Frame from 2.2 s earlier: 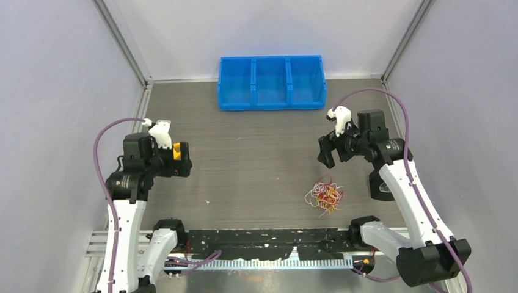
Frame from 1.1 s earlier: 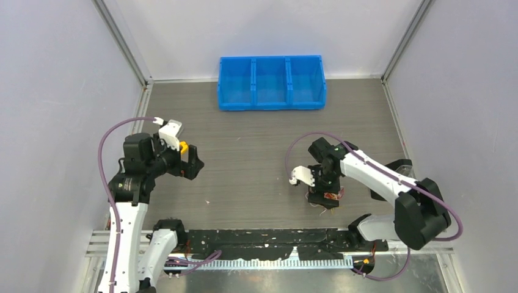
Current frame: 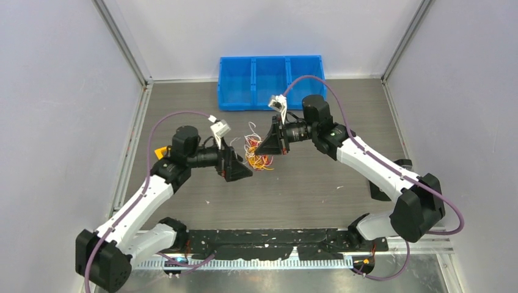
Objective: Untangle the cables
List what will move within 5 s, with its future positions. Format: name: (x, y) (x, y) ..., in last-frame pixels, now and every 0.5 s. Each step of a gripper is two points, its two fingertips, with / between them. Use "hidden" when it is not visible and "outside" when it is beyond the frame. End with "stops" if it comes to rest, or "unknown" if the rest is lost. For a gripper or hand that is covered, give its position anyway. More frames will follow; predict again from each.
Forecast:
red cable: (257, 153) (264, 154) (273, 154) (289, 153) (286, 158) (258, 166) (256, 165) (259, 160) (279, 166) stops
red cable: (259, 155) (268, 156) (288, 154) (309, 153) (295, 159) (260, 170) (255, 171) (253, 169) (280, 169) stops
white cable: (252, 146) (256, 146) (268, 147) (281, 149) (274, 156) (256, 165) (256, 167) (243, 159) (234, 167) (236, 177) (236, 184)
white cable: (256, 151) (266, 150) (285, 149) (305, 150) (291, 157) (260, 170) (267, 172) (279, 164) (293, 164) (287, 171) (284, 173)
yellow-orange cable: (259, 160) (260, 158) (262, 156) (263, 156) (261, 163) (256, 176) (255, 178) (257, 174) (271, 176) stops
robot's left gripper: (243, 159)/(252, 172) (252, 164)/(252, 164) (221, 160)/(221, 160) (197, 160)/(197, 160) (207, 155)/(220, 171) (248, 153)/(257, 168) (252, 164)/(252, 164) (215, 154)/(216, 155) (213, 168)/(213, 169) (232, 154)/(243, 165) (265, 151)/(276, 155)
robot's right gripper: (255, 153)/(256, 152) (259, 151)/(259, 150) (293, 152)/(294, 151) (319, 150)/(320, 149) (292, 157)/(292, 157) (261, 160)/(261, 159) (271, 161)/(272, 158) (312, 148)/(312, 148) (326, 148)/(327, 148) (300, 158)/(312, 150) (282, 157)/(292, 154)

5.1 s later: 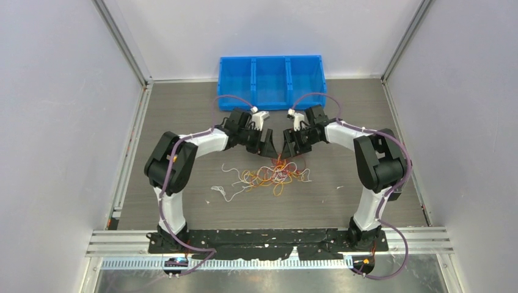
red cable: (279, 168) (279, 166) (275, 157) (250, 147) (234, 145) (235, 156) (235, 159) (229, 152) (220, 141) (220, 141) (227, 146)
red cable: (279, 172) (279, 171) (284, 164) (283, 160) (276, 161) (271, 165) (270, 166) (278, 166) (291, 165) (293, 164) (287, 164)
white cable: (236, 185) (236, 185) (248, 186) (258, 187) (258, 187) (258, 188) (258, 188) (262, 186) (269, 184) stops
white cable: (283, 173) (283, 174) (285, 167) (285, 164) (285, 167) (282, 166) (282, 168) (291, 166) (305, 162) (310, 161) (312, 163)
yellow-orange cable: (274, 177) (274, 178) (280, 174) (288, 168) (291, 167) (284, 173) (281, 176) (289, 175) (303, 172) (307, 171) (307, 171)
robot's left gripper: (266, 152)/(277, 156) (277, 159)/(278, 159) (252, 139)/(252, 139) (204, 133)/(205, 133) (166, 127)/(166, 127) (196, 144)/(196, 144) (197, 140)/(197, 140) (167, 125)/(168, 125) (147, 117)/(148, 117) (153, 112)/(153, 113) (174, 116)/(175, 116)
robot's right gripper: (281, 158)/(291, 155) (286, 162)/(287, 162) (313, 152)/(313, 152) (337, 153)/(337, 153) (351, 153)/(351, 153) (325, 158)/(337, 149) (272, 165)/(285, 154) (299, 161)/(301, 159) (324, 164)/(326, 163) (324, 170)/(334, 161) (270, 160)/(277, 143)

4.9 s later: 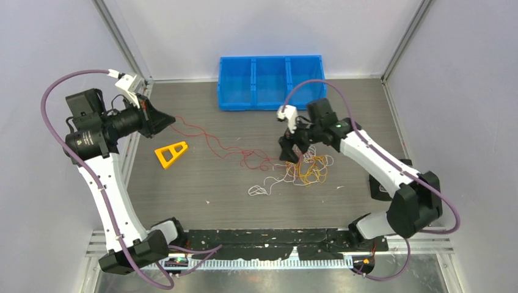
red cable: (228, 146) (223, 142) (211, 120) (224, 125) (230, 168) (232, 174) (233, 174) (229, 171) (219, 155) (208, 124) (193, 87)
red cable: (287, 164) (287, 163) (283, 156) (285, 150) (282, 155) (282, 158) (282, 160) (282, 158) (281, 158) (283, 164) (277, 159)
robot's left gripper: (174, 117)/(175, 117) (172, 111)/(172, 111) (134, 59)/(135, 59) (176, 92)/(176, 92) (188, 136)/(200, 142) (228, 155)/(233, 171) (249, 158)/(250, 178) (256, 164)/(255, 170) (219, 132)/(219, 133) (192, 92)/(192, 93) (162, 45)/(163, 46)
robot's right gripper: (281, 158)/(289, 141) (250, 160)/(256, 151) (279, 160)/(281, 157) (285, 158)/(285, 157) (283, 152)/(283, 152) (285, 155)/(285, 155) (287, 158)/(288, 157) (287, 158)/(288, 157) (296, 165)/(299, 162) (304, 168)/(308, 164) (306, 169)/(310, 164)

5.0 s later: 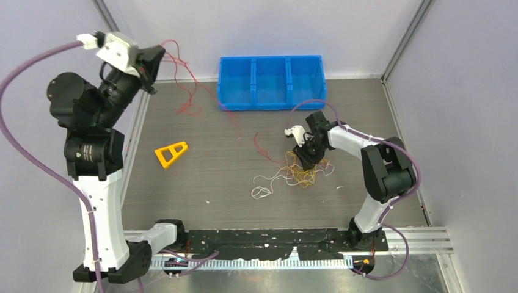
red cable: (193, 87) (190, 107) (209, 120) (207, 125) (211, 103) (243, 67) (243, 68) (231, 71) (238, 85) stops
red cable: (278, 159) (269, 167) stops
robot's left gripper: (163, 46)/(164, 47) (174, 64)/(175, 64) (199, 96)/(200, 96) (188, 93)/(188, 94) (196, 65)/(197, 65) (220, 23)/(221, 23) (223, 32)/(224, 32) (201, 37)/(201, 37) (228, 47)/(233, 47) (211, 60)/(227, 63) (225, 144)/(235, 147)
robot's right gripper: (305, 169)/(310, 164) (304, 174)/(310, 166) (296, 155)/(307, 140) (315, 161)/(329, 146) (315, 158)/(329, 143) (316, 146)/(330, 133) (315, 142)/(329, 129) (313, 139)/(328, 126) (312, 139)/(326, 126) (306, 145)/(317, 133) (302, 163)/(308, 154)

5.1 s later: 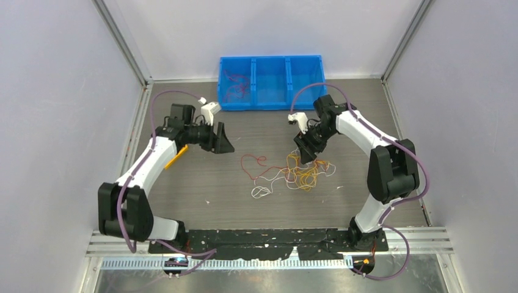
red cable: (269, 168) (269, 168) (269, 168) (266, 164) (261, 159) (257, 158) stops
white cable: (273, 185) (273, 185) (269, 181) (264, 156) (259, 121) (255, 97) (273, 77) (276, 70) (262, 78) (271, 69) (273, 71)
white cable: (310, 163) (310, 163) (308, 165) (301, 165) (290, 164) (284, 163) (280, 164) stops
yellow-orange cable: (304, 173) (304, 173) (304, 174) (297, 170) (286, 164) (278, 164) (275, 169) (274, 172) stops
robot's left gripper: (225, 145)/(234, 149) (214, 146)/(225, 147) (206, 146)/(218, 146) (202, 143)/(214, 142) (207, 130)/(219, 131) (243, 122)/(252, 140) (261, 138)/(263, 140) (262, 113)/(273, 132) (226, 121)/(243, 134) (204, 128)/(223, 137) (199, 136)/(219, 146)
robot's right gripper: (302, 163)/(308, 155) (273, 194)/(271, 177) (260, 193)/(260, 193) (239, 137)/(239, 136) (243, 90)/(243, 89) (250, 57)/(250, 56) (260, 28)/(261, 27) (265, 25)/(265, 24) (255, 53)/(255, 53) (267, 32)/(268, 31) (258, 61)/(270, 56)

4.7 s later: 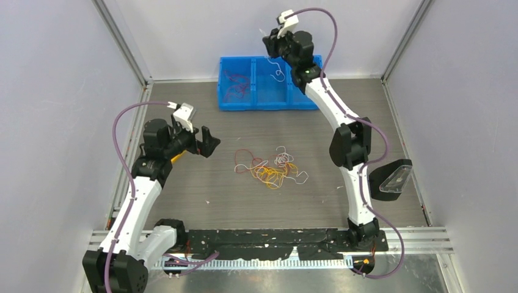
white cable: (274, 61) (272, 82) (271, 91) stops
white cable: (277, 165) (277, 165) (277, 165) (277, 165) (276, 166) (252, 173) (254, 176) (253, 176) (249, 179) (244, 182) (242, 183)
yellow-orange cable: (274, 173) (274, 173) (274, 173) (274, 173) (274, 173) (254, 161) (249, 136) (254, 133) (256, 139) (257, 146) (260, 157)
robot's left gripper: (199, 130)/(219, 140) (203, 135)/(222, 145) (215, 140)/(230, 147) (215, 143)/(230, 149) (215, 141)/(231, 150) (242, 131)/(253, 154) (249, 158)/(252, 164) (237, 159)/(243, 170) (237, 128)/(247, 150) (253, 136)/(256, 143) (252, 141)/(252, 142)
robot's right gripper: (261, 40)/(264, 39) (264, 71)/(278, 62) (277, 157)/(281, 144) (267, 178)/(270, 166) (266, 171)/(266, 171) (255, 139)/(255, 138) (253, 107)/(253, 107) (273, 82)/(274, 82) (262, 119)/(262, 119) (261, 120)/(261, 119) (274, 123)/(281, 116)

